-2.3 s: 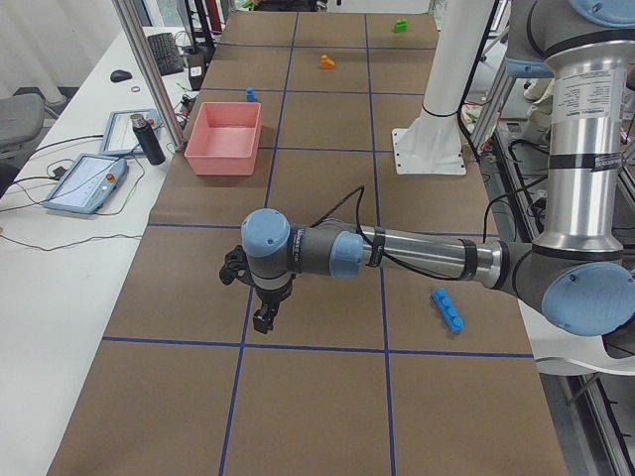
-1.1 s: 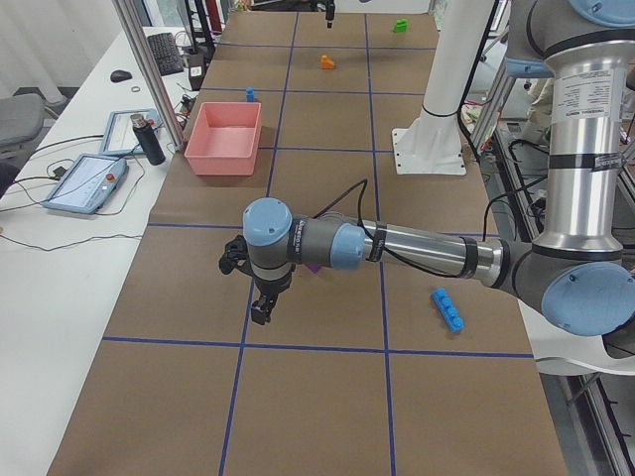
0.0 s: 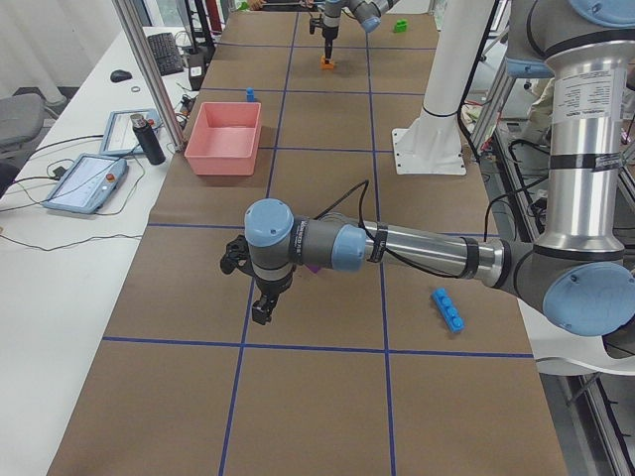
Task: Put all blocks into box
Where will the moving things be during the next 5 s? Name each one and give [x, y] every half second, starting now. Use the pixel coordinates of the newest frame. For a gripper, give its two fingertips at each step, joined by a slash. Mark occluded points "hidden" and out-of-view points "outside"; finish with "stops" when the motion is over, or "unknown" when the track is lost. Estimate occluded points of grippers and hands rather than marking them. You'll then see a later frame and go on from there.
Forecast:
orange block: [327, 62] [326, 64] [323, 65] [293, 75] [264, 84] [250, 100] [246, 119] [243, 136] stops
purple block: [308, 260] [308, 260] [308, 260] [308, 260] [308, 260] [308, 260] [308, 260] [308, 260] [308, 260] [306, 255] [303, 246]
robot's left gripper: [267, 319]/[285, 288] [267, 319]/[286, 288] [267, 319]/[286, 288] [268, 319]/[286, 288] [269, 320]/[287, 289] [268, 317]/[286, 287] [250, 293]/[271, 266] [264, 266]/[286, 243] [277, 261]/[300, 245] [293, 262]/[315, 248] [299, 266]/[316, 254]
robot's right gripper: [328, 64]/[328, 54] [327, 67]/[327, 60] [324, 65]/[324, 62] [299, 62]/[299, 60] [265, 77]/[265, 75] [235, 108]/[237, 104] [238, 124]/[241, 115] [245, 105]/[250, 91] [270, 68]/[271, 57] [285, 54]/[284, 43] [285, 54]/[285, 43]

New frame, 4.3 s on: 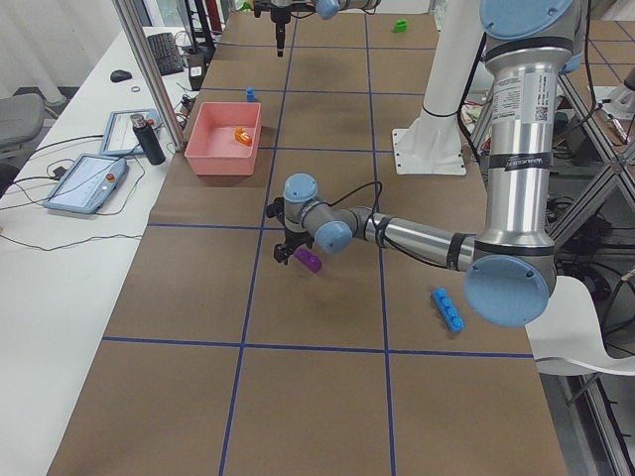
purple block: [308, 260] [304, 250] [301, 241] [298, 231] [267, 179] [238, 129] [231, 138] [224, 147] stops
robot's left gripper: [286, 262]/[308, 248] [297, 264]/[317, 250] [303, 264]/[312, 258] [298, 237]/[303, 229] [277, 177]/[277, 168] [242, 132]/[240, 125] [225, 129]/[224, 122] [234, 125]/[232, 109] [237, 124]/[235, 107] [240, 125]/[239, 108] [260, 137]/[265, 121]
robot's right gripper: [281, 57]/[280, 46] [285, 54]/[284, 43] [285, 54]/[285, 43] [283, 54]/[282, 43] [274, 63]/[273, 52] [257, 74]/[257, 63] [249, 79]/[250, 67] [249, 87]/[251, 76] [251, 101]/[253, 91] [247, 97]/[248, 93] [231, 83]/[234, 79]

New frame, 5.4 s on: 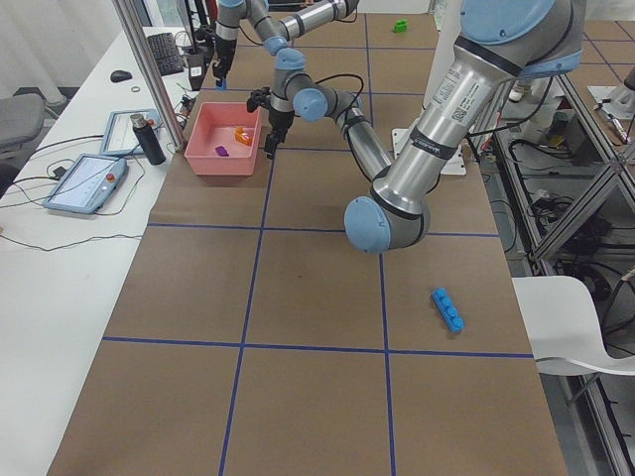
small blue block: [221, 84] [224, 106] [227, 125] [230, 144] [231, 150] stops
robot's left gripper: [270, 158]/[281, 143] [278, 191]/[293, 174] [294, 214]/[311, 196] [303, 215]/[317, 196] [335, 230]/[351, 213] [369, 247]/[388, 232] [396, 266]/[418, 255] [414, 284]/[438, 275] [432, 291]/[456, 283] [433, 300]/[457, 292] [436, 303]/[456, 297]
robot's right gripper: [220, 86]/[223, 83] [222, 110]/[226, 106] [226, 123]/[235, 112] [242, 110]/[250, 98] [268, 82]/[272, 69] [288, 56]/[289, 43] [298, 42]/[297, 30] [305, 35]/[303, 23] stops

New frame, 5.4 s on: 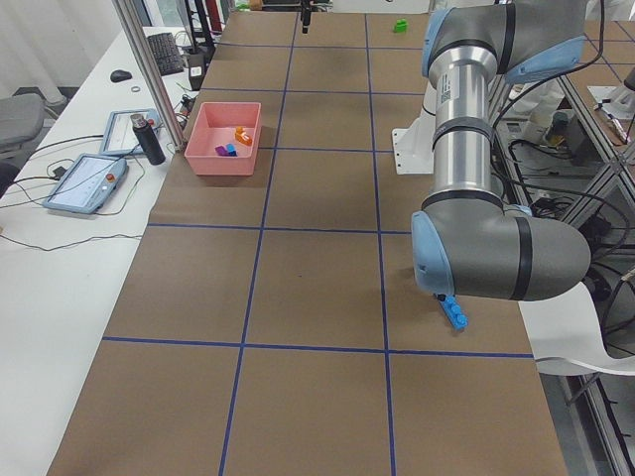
long blue block: [451, 308] [432, 279] [384, 227] [333, 174] [291, 138] [250, 106] [227, 119] hidden hidden hidden hidden
robot's left gripper: [441, 300]/[450, 297] [423, 273]/[431, 270] [368, 215]/[374, 210] [326, 171]/[330, 165] [286, 130]/[289, 124] [243, 104]/[246, 99] [220, 118]/[223, 112] [223, 121]/[230, 109] [234, 128]/[246, 114] [245, 180]/[265, 168] [251, 203]/[274, 190]
robot's right gripper: [305, 34]/[304, 22] [305, 34]/[303, 22] [306, 33]/[304, 21] [308, 30]/[305, 19] [314, 21]/[309, 10] [325, 10]/[318, 0] [339, 3]/outside [353, 5]/outside [372, 9]/[367, 1] [394, 18]/[388, 10] [406, 23]/[400, 15]

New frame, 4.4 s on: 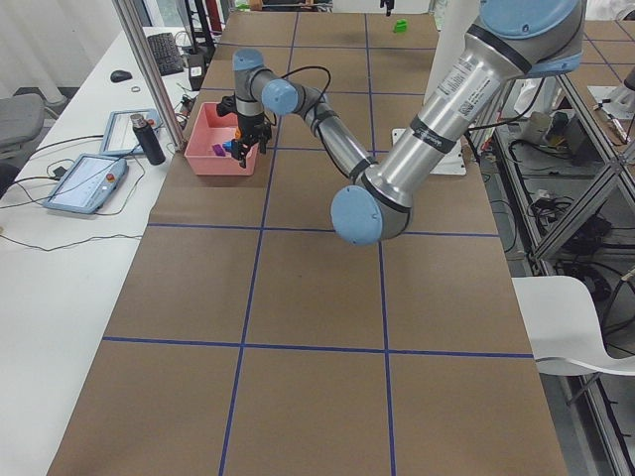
green block: [400, 26] [400, 26] [399, 26] [395, 26] [391, 26] [367, 19] [329, 8] [294, 24] [260, 54] [243, 89] [232, 122]
robot's left gripper: [244, 168]/[262, 155] [250, 202]/[273, 189] [252, 205]/[275, 192] [253, 205]/[275, 193] [254, 204]/[277, 191] [255, 205]/[277, 191] [255, 205]/[278, 191] [256, 205]/[278, 191] [256, 208]/[278, 194] [257, 209]/[278, 194] [261, 218]/[281, 203]
robot's right gripper: [389, 16]/[384, 8] [406, 23]/[399, 14] [406, 25]/[400, 18] [406, 26]/[402, 21] [403, 26]/[400, 23] [381, 26]/[378, 24] [337, 8]/[335, 6] [297, 15]/[297, 13] [265, 54]/[266, 51] [235, 88]/[237, 84] [234, 106]/[238, 96]

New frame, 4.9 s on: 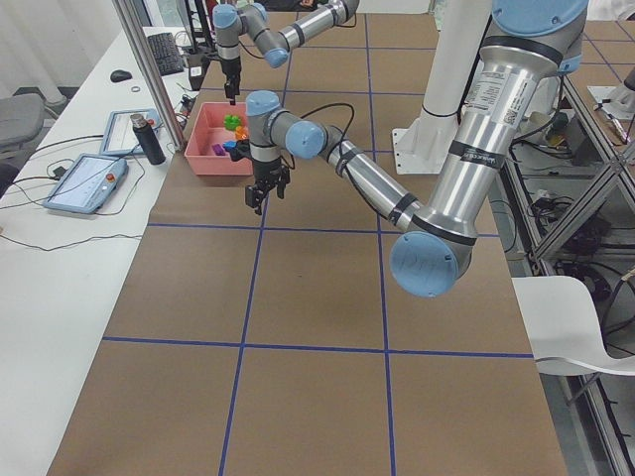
robot's left gripper: [259, 214]/[280, 200] [265, 239]/[285, 222] [268, 279]/[290, 257] [291, 327]/[313, 297] [299, 342]/[316, 307] [300, 345]/[310, 309] [293, 340]/[304, 305] stops
robot's right gripper: [234, 105]/[238, 96] [242, 96]/[246, 84] [266, 69]/[266, 57] [288, 43]/[285, 32] [312, 18]/[309, 9] [331, 11]/[329, 2] [344, 7]/outside [342, 6]/outside stops

